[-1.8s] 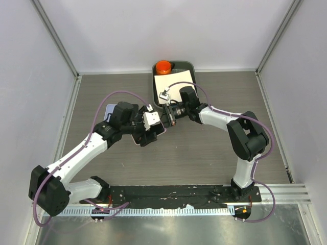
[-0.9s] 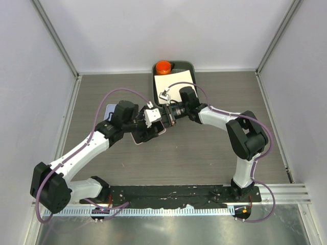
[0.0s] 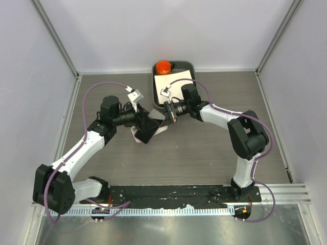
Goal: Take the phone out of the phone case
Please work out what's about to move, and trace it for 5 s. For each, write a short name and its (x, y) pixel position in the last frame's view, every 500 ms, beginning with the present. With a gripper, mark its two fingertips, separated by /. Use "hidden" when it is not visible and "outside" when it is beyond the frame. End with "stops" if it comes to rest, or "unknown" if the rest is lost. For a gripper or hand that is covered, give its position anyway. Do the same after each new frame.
purple phone: (150, 126) (161, 160) stops
beige phone case: (149, 129) (155, 121) (174, 109) (207, 106) (226, 112) (237, 114) (242, 114) (241, 115) (239, 116) stops
robot's left gripper: (153, 116)/(159, 123) (154, 114)/(155, 116) (151, 122)/(156, 135) (156, 135)/(160, 152) (156, 138)/(160, 155) (152, 135)/(157, 152) (148, 131)/(155, 149) (148, 132)/(154, 149) (148, 132)/(154, 149) (148, 132)/(155, 149) (150, 137)/(156, 153)
robot's right gripper: (156, 127)/(157, 126) (161, 121)/(162, 121) (179, 110)/(180, 110) (212, 106)/(213, 106) (232, 115)/(233, 116) (239, 116)/(239, 118) (246, 116)/(247, 117) (239, 118)/(241, 123) (234, 120)/(239, 128) (234, 122)/(241, 130) (232, 114)/(241, 120)

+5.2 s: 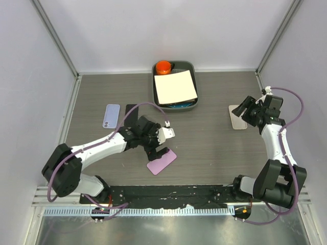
robot's left gripper: (156, 141)/(161, 157) (159, 148)/(166, 163) (162, 147)/(171, 162) (161, 149)/(171, 164) (159, 154)/(168, 169) (157, 156)/(164, 171) (158, 156)/(165, 170) (162, 159)/(166, 172) (166, 164)/(167, 167) (161, 153)/(167, 170) (160, 152)/(166, 169)
robot's right gripper: (233, 112)/(243, 118) (236, 110)/(245, 115) (236, 110)/(246, 115) (237, 109)/(247, 115) stops

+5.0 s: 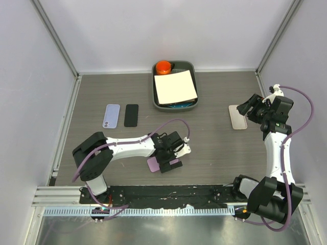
purple phone: (163, 162) (163, 162) (163, 161) (163, 162) (167, 163) (171, 164) (173, 164) (174, 164) (175, 161) (178, 159) (180, 156)
robot's left gripper: (160, 152)/(165, 169) (159, 153)/(165, 169) (160, 155)/(164, 167) (160, 157)/(164, 168) (164, 161)/(169, 170) (170, 161)/(174, 168) (172, 162)/(175, 167) (172, 161)/(175, 166) (173, 161)/(174, 162) (169, 148)/(172, 155) (171, 147)/(174, 155)
robot's right gripper: (239, 107)/(248, 112) (238, 107)/(248, 112) (238, 107)/(248, 112) (231, 106)/(240, 108) (215, 138)/(218, 126) (206, 157)/(204, 147) (191, 160)/(187, 148) (186, 161)/(182, 150) (183, 159)/(183, 158) (185, 155)/(185, 154) (189, 150)/(188, 149)

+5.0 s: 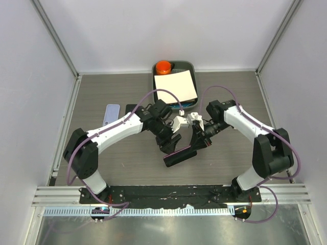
purple phone: (180, 156) (181, 156) (182, 156) (183, 155) (183, 154) (187, 150) (194, 145) (210, 126) (214, 117) (217, 120) (217, 120)
robot's left gripper: (171, 148)/(174, 156) (172, 141)/(175, 148) (177, 145)/(179, 153) (179, 148)/(181, 156) (180, 151)/(181, 156) (181, 153)/(181, 153) (187, 150)/(187, 150) (207, 127)/(208, 127) (212, 119)/(213, 119) (211, 124)/(216, 123) (206, 126)/(211, 124)
robot's right gripper: (189, 150)/(188, 149) (190, 151)/(189, 150) (191, 151)/(190, 150) (193, 148)/(192, 148) (192, 147)/(192, 146) (194, 147)/(193, 146) (217, 129)/(219, 119) (228, 134)/(235, 123) (226, 139)/(237, 130) (227, 133)/(239, 127) (226, 131)/(239, 126)

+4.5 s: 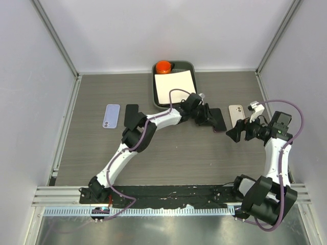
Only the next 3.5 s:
robot's left gripper: (211, 124)/(216, 123) (206, 126)/(211, 124) (198, 114)/(204, 113) (154, 113)/(160, 113) (142, 117)/(147, 118) (139, 117)/(145, 118) (138, 117)/(144, 118) (121, 110)/(135, 113)
robot's right gripper: (227, 133)/(239, 127) (226, 132)/(239, 126) (218, 128)/(230, 125) (213, 126)/(225, 125) (215, 125)/(229, 123) (214, 128)/(226, 126) (212, 129)/(224, 127) (222, 115)/(238, 111)

